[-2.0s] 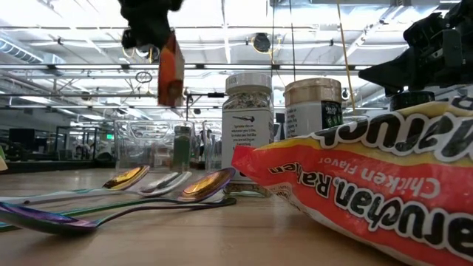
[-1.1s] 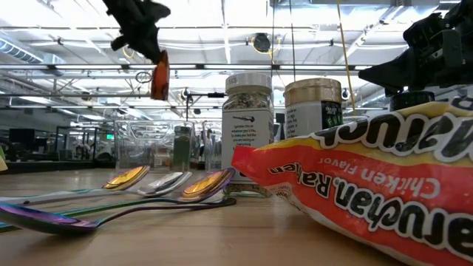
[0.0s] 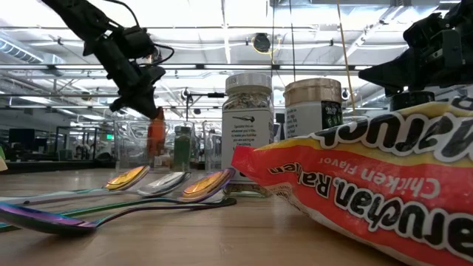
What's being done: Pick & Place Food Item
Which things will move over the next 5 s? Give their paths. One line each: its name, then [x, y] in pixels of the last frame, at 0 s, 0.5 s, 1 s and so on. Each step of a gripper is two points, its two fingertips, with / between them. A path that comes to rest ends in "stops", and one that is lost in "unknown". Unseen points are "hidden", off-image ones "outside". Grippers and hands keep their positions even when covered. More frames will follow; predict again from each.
orange snack packet: [156, 133] [155, 140] [153, 143] [154, 145] [159, 148] [162, 149] stops
robot's left gripper: [158, 121]/[158, 121] [158, 127]/[158, 127] [155, 129]/[156, 128] [156, 137]/[156, 137] [161, 140]/[163, 139] [159, 139]/[167, 136] [164, 122]/[172, 118] [171, 65]/[175, 58] [152, 34]/[148, 23] [154, 26]/[151, 14] [164, 35]/[165, 23]
robot's right gripper: [363, 98]/[363, 98] [363, 98]/[363, 98] [363, 98]/[363, 98] [363, 98]/[363, 98] [363, 98]/[363, 98] [363, 98]/[363, 98] [363, 98]/[363, 98] [363, 98]/[363, 98] [363, 98]/[363, 98] [363, 87]/[363, 87] [367, 45]/[367, 45]

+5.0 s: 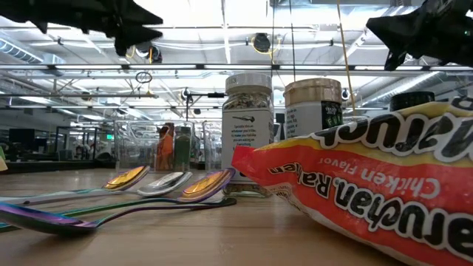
purple-label spice jar with black lid: [415, 139] [415, 139] [415, 139] [414, 139] [414, 139] [411, 130] [399, 83] [387, 36] [337, 40] [276, 58] [262, 70]
robot's left gripper: [164, 35]/[165, 23] [188, 51]/[190, 39] [192, 54]/[194, 42] [192, 54]/[194, 42] [192, 53]/[194, 41] [192, 53]/[194, 41] [192, 53]/[194, 41] [192, 53]/[194, 40] [201, 32]/[204, 8] [234, 26]/[237, 5] [263, 54]/[268, 37]
robot's right gripper: [367, 45]/[367, 45] [368, 45]/[367, 45] outside/[380, 32] [422, 62]/[393, 88] [454, 137]/[421, 155] [443, 154]/[407, 163] [427, 163]/[399, 167] [401, 56]/[378, 73] [307, 20]/[302, 33] [260, 67]/[261, 75] [254, 93]/[255, 99]

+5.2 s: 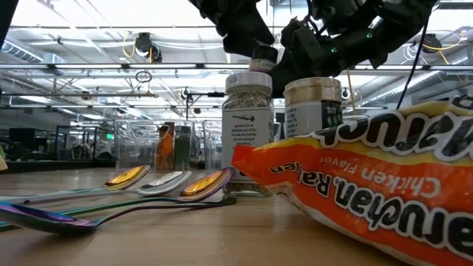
purple-label spice jar with black lid: [262, 75] [262, 76] [239, 58] [201, 60] [156, 100] [148, 126] [148, 141] [148, 147] stops
robot's left gripper: [267, 61]/[272, 45] [267, 71]/[274, 59] [261, 49]/[266, 39] [198, 38]/[206, 33] [155, 86]/[165, 82] [146, 108]/[157, 106] [149, 126]/[160, 125] [144, 130]/[162, 129] [145, 120]/[165, 117] [150, 112]/[170, 104] [160, 107]/[178, 96]
robot's right gripper: [253, 93]/[255, 100] [254, 96]/[256, 102] [255, 86]/[257, 96] [298, 59]/[297, 78] [305, 66]/[303, 83] [305, 67]/[302, 84] [305, 67]/[302, 84] [305, 67]/[302, 84] [325, 59]/[311, 79] [370, 78]/[337, 97] [374, 127]/[335, 139]

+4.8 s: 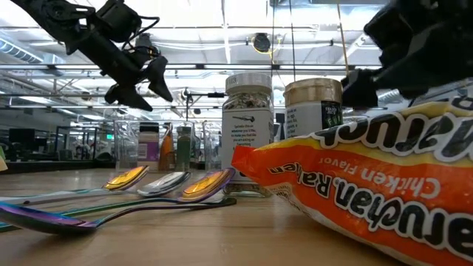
spice jar with tan lid: [314, 136] [311, 135] [307, 134] [299, 133] [295, 135] [292, 136] [288, 120] [284, 107] [279, 103] [275, 100] [275, 98]
robot's left gripper: [155, 110]/[174, 100] [165, 104]/[182, 91] [176, 92]/[191, 74] [182, 85]/[195, 64] [182, 84]/[196, 63] [182, 84]/[196, 64] [182, 84]/[196, 64] [192, 66]/[203, 42] [250, 54]/[255, 31] [272, 75]/[279, 65] [270, 76]/[279, 66]
robot's right gripper: [370, 95]/[333, 111] [367, 146]/[329, 155] [338, 162]/[300, 164] [301, 137]/[274, 142] [298, 163]/[275, 161] [290, 193]/[270, 184] [289, 193]/[271, 184] [273, 129]/[271, 131] [267, 136]/[267, 139] stops

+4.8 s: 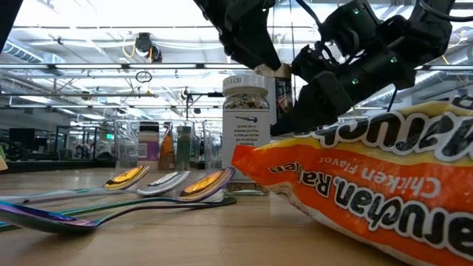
spice jar with tan lid: [275, 100] [275, 95] [258, 94] [215, 99] [173, 103] [146, 114] [144, 133] [152, 142] [167, 145] [179, 146] [179, 146]
robot's left gripper: [268, 76]/[277, 70] [273, 77]/[281, 59] [273, 78]/[278, 63] [248, 35]/[254, 20] [170, 53]/[180, 47] [142, 105]/[155, 100] [134, 125]/[148, 121] [157, 111]/[171, 104] [172, 130]/[186, 124] [174, 130]/[193, 121] [180, 102]/[193, 86]
robot's right gripper: [268, 139]/[269, 141] [268, 134]/[267, 136] [267, 132]/[266, 135] [270, 120]/[269, 126] [286, 101]/[283, 109] stops

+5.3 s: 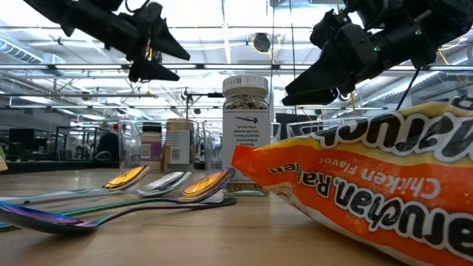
seasoning jar with white lid: [246, 135] [246, 135] [246, 135] [246, 133] [246, 129] [247, 63] [248, 89] [250, 87] [250, 86] [231, 72] [183, 37]
robot's left gripper: [181, 78]/[190, 58] [181, 73]/[190, 50] [182, 71]/[190, 47] [183, 68]/[191, 42] [182, 69]/[191, 42] [186, 63]/[190, 29] [227, 51]/[225, 19] [246, 74]/[249, 52] [249, 67]/[252, 51] [243, 38]/[244, 23] [183, 19]/[185, 10]
robot's right gripper: [285, 96]/[282, 107] [295, 104]/[280, 115] [278, 167]/[260, 166] [238, 202]/[235, 193] [236, 184]/[234, 181] [237, 101]/[238, 110] [242, 125]/[244, 131] [244, 124]/[245, 130] [243, 123]/[244, 128] [245, 120]/[246, 132] [258, 110]/[255, 128]

